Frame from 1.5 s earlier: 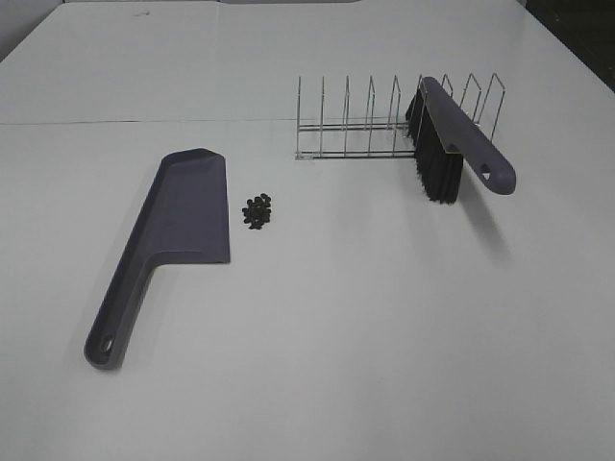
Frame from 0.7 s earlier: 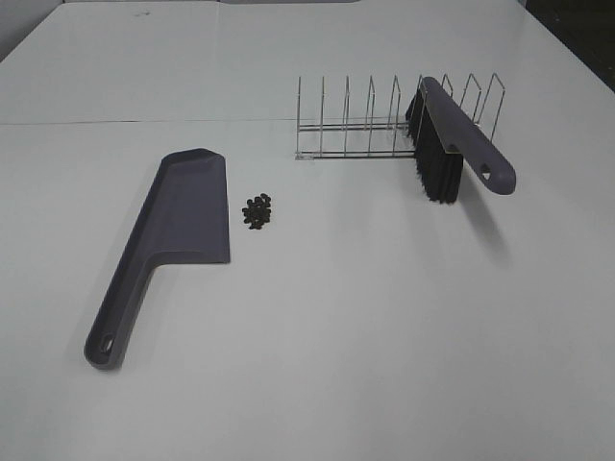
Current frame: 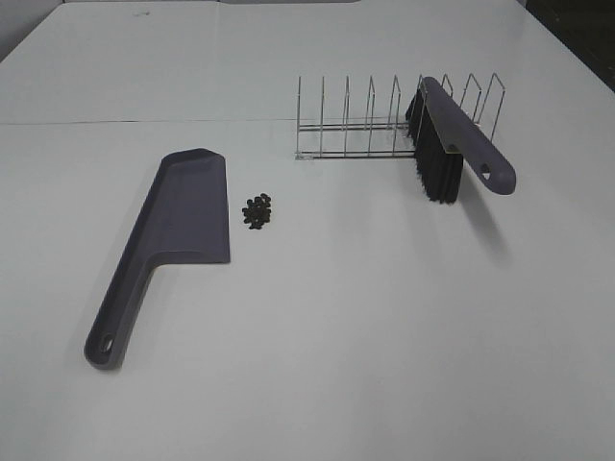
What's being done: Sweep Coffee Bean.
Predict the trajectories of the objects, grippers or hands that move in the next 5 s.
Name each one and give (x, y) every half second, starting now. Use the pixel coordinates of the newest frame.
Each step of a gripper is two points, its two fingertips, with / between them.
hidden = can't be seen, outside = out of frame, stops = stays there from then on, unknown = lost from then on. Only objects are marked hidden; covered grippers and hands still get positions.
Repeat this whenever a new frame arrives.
left gripper: outside outside outside outside outside outside outside outside outside (0, 144)/(14, 133) (29, 203)/(90, 193)

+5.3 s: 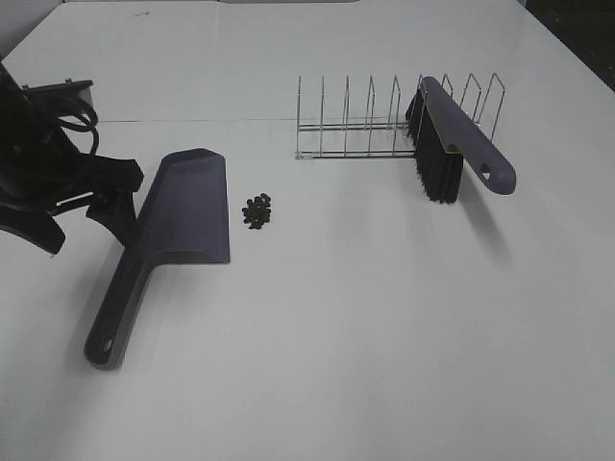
purple-grey dustpan: (168, 240) (168, 240) (168, 240) (167, 240) (164, 239) (154, 221) (146, 204) stops
left gripper: (56, 254)/(130, 246) (73, 290)/(147, 288) (82, 297)/(152, 294) (94, 299)/(149, 299) (103, 296)/(136, 299) (93, 279)/(127, 281) (82, 263)/(119, 266) stops

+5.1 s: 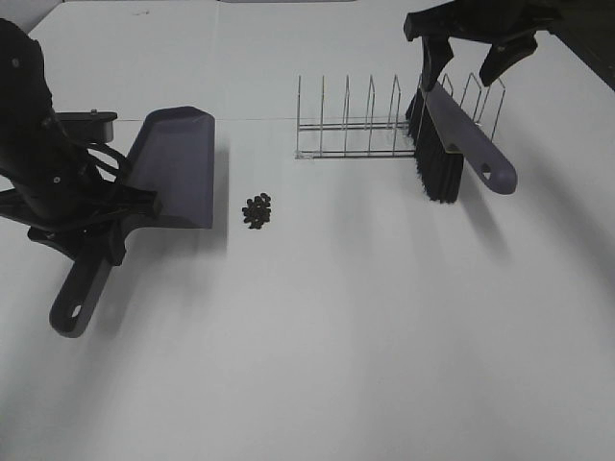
purple-grey dustpan: (146, 205) (147, 204) (149, 200) (150, 199) (149, 200) (144, 212) (162, 266) (164, 271) stops
purple brush with black bristles: (453, 144) (452, 144) (448, 138) (453, 98) (463, 55) (477, 66) (429, 165) (357, 220) (231, 248) (257, 158) (364, 97)
dark coffee beans: (257, 211) (257, 211) (257, 211) (257, 211) (257, 211) (257, 211) (257, 211) (257, 211) hidden (171, 246) (171, 246)
left gripper: (82, 262)/(118, 265) (82, 261)/(119, 264) (84, 258)/(120, 261) (85, 257)/(121, 260) (84, 258)/(120, 261) (80, 270)/(116, 273) (93, 324)/(129, 328) (96, 331)/(133, 336) stops
right gripper: (427, 91)/(485, 85) (425, 137)/(472, 132) (433, 147)/(467, 141) (438, 112)/(475, 103) (446, 69)/(486, 60) (453, 87)/(502, 77) (408, 186)/(451, 173) (340, 244)/(373, 231) (213, 272)/(252, 259) (236, 188)/(276, 173) (345, 122)/(388, 109)

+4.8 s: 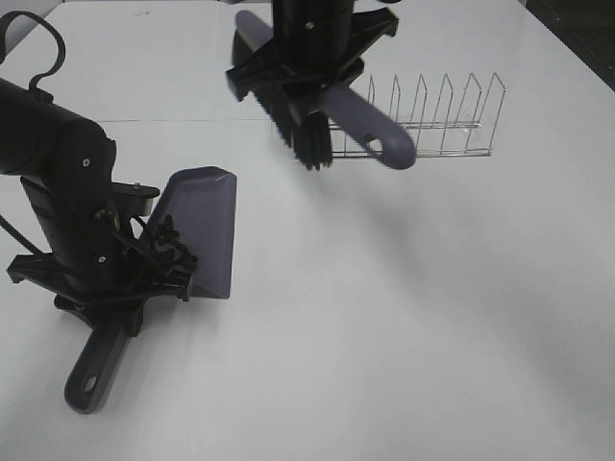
purple-grey dustpan: (164, 271) (164, 271) (164, 271) (164, 271) (164, 271) (164, 271) (164, 271) (164, 271) (173, 253) (185, 225) (198, 212)
purple brush with black bristles: (314, 100) (439, 93) (497, 126) (500, 158) (490, 159) (470, 146) (462, 129) (455, 135) stops
dark coffee beans: (171, 246) (171, 246) (171, 246) (171, 246) (171, 246) (171, 246) (171, 246) (171, 246) (178, 229) (188, 204) (199, 192)
left gripper: (97, 331)/(134, 336) (97, 331)/(134, 336) (97, 331)/(134, 336) (97, 331)/(134, 336) (97, 331)/(134, 336) (97, 331)/(134, 336) (97, 331)/(134, 336) (97, 331)/(134, 336) (107, 314)/(143, 318) (122, 287)/(158, 290) (137, 272)/(173, 275)
right gripper: (296, 127)/(337, 113) (419, 114)/(464, 102) (479, 143)/(522, 131) (484, 176)/(522, 162) (475, 177)/(512, 164) (455, 163)/(490, 152) (446, 146)/(481, 137) (437, 146)/(494, 135) (458, 138)/(532, 129) (494, 126)/(580, 118) (521, 117)/(613, 110)

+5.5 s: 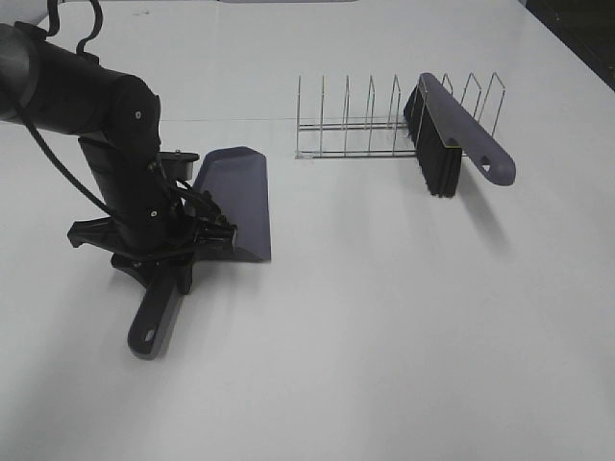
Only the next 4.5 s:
left gripper: (151, 289)/(184, 293) (104, 283)/(177, 291) (13, 209)/(68, 215) outside outside outside outside outside outside outside

